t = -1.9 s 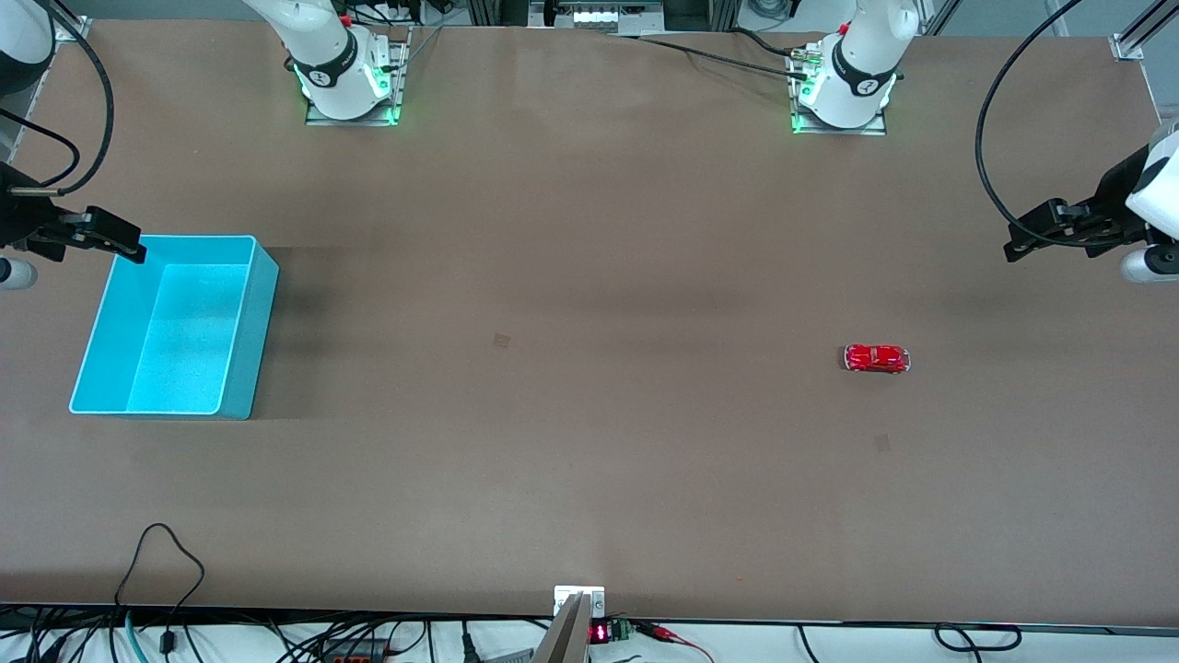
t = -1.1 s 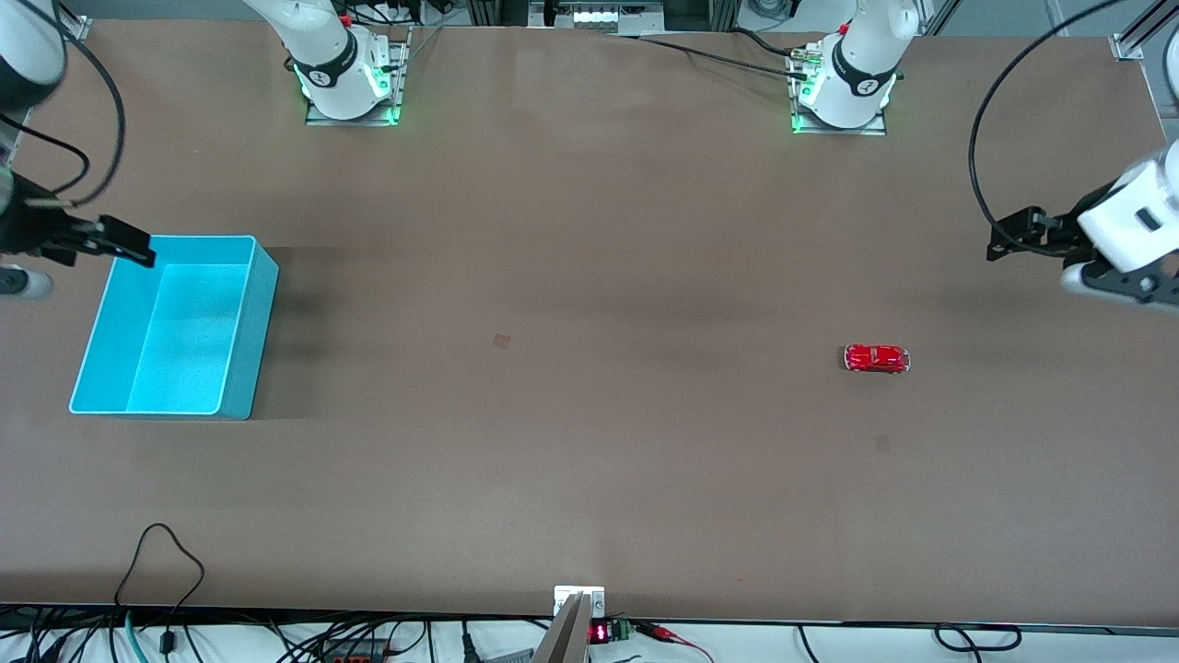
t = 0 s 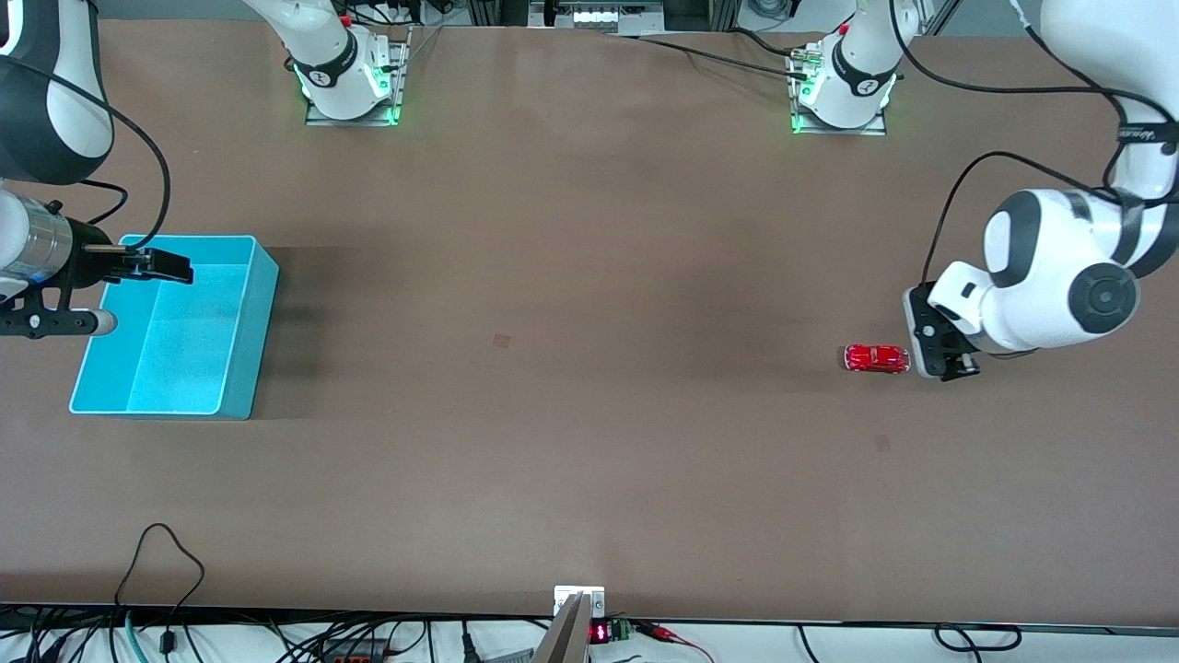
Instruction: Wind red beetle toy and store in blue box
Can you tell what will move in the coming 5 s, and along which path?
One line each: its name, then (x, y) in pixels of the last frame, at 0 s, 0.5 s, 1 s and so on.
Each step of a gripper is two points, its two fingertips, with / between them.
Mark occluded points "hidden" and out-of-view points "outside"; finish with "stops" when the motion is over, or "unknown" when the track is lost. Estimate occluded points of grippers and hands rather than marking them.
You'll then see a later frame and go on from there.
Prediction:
red beetle toy car: (877, 359) (877, 359) (877, 359) (877, 359) (877, 359) (877, 358) (877, 356) (877, 357) (878, 357) (880, 357) (902, 359)
robot's left gripper: (913, 309)/(925, 361) (893, 324)/(900, 372) (881, 323)/(886, 369) (879, 326)/(884, 372) (880, 333)/(886, 373) (880, 345)/(883, 366) (881, 345)/(883, 366) (881, 346)/(884, 367) (883, 346)/(885, 367) (885, 346)/(887, 367) (897, 347)/(900, 368)

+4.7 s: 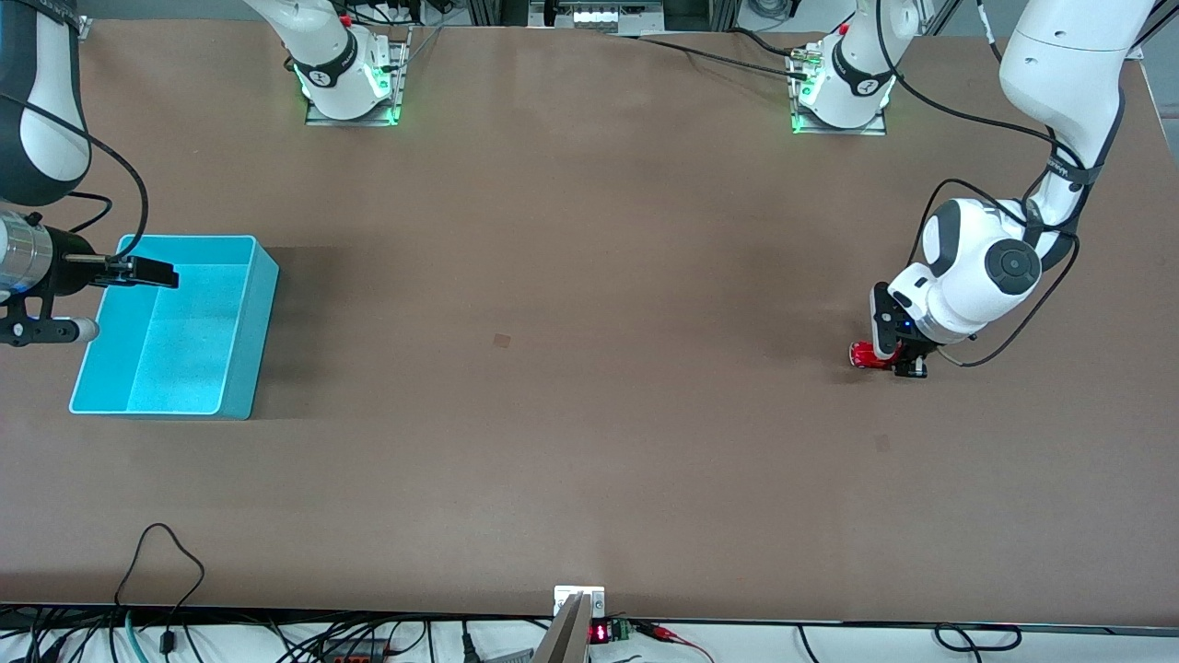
red beetle toy car: (881, 357) (914, 360) (947, 363) (980, 361) (846, 345) (665, 324) (403, 291) (318, 277) stops
robot's left gripper: (886, 346)/(888, 367) (910, 348)/(913, 369) (954, 352)/(957, 373) (996, 348)/(998, 374) (1017, 331)/(1016, 380) (996, 336)/(1006, 390) (1004, 349)/(1043, 402) (1024, 365)/(1085, 408) (1012, 355)/(1089, 369) (1029, 308)/(1106, 309) (1015, 292)/(1089, 292)
robot's right gripper: (109, 280)/(172, 281) (111, 280)/(174, 281) (111, 280)/(174, 281) (111, 280)/(174, 281) (112, 280)/(175, 281) (112, 280)/(175, 281) (112, 280)/(175, 281) (112, 280)/(175, 281) (141, 285)/(198, 285) (188, 293)/(241, 290) (251, 301)/(303, 283)

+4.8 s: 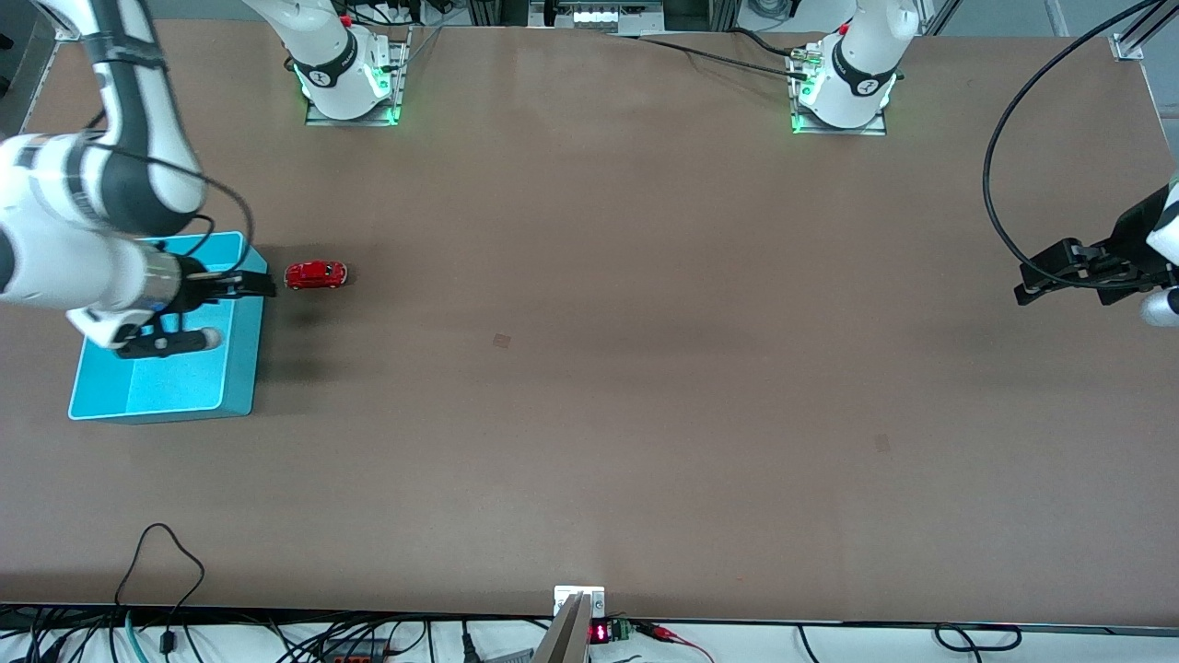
red beetle toy car: (317, 276) (317, 276) (317, 276) (317, 276) (317, 276) (317, 276) (316, 278) (312, 288) (308, 301) (265, 319) (239, 314)
robot's left gripper: (1021, 297)/(1096, 297) (1010, 278)/(1083, 278) (1009, 273)/(1081, 272) (1010, 269)/(1082, 267) stops
robot's right gripper: (218, 297)/(271, 291) (263, 289)/(311, 263) (260, 282)/(293, 245) (305, 278)/(325, 238) (301, 285)/(313, 244) (309, 289)/(321, 249) (312, 286)/(321, 258) (306, 295)/(315, 276) (299, 309)/(316, 293) (257, 324)/(281, 313) (197, 314)/(223, 312)

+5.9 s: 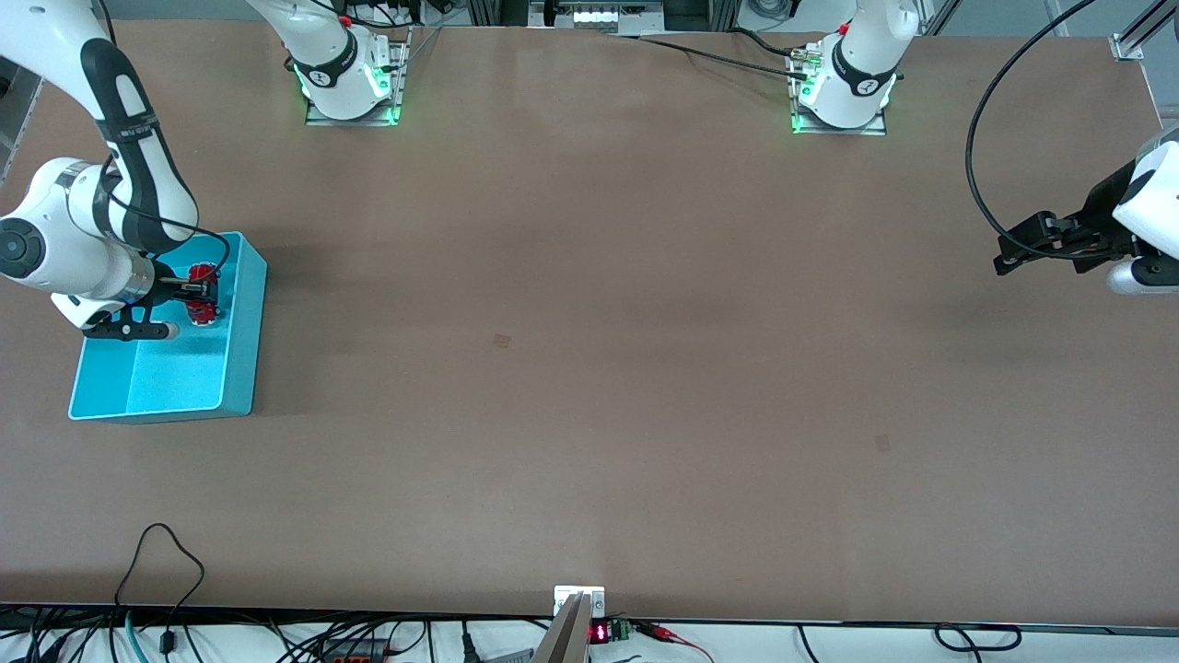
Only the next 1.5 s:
robot's right gripper: (188, 297)/(211, 297) (175, 297)/(198, 297) (143, 306)/(193, 306) (60, 320)/(121, 321)

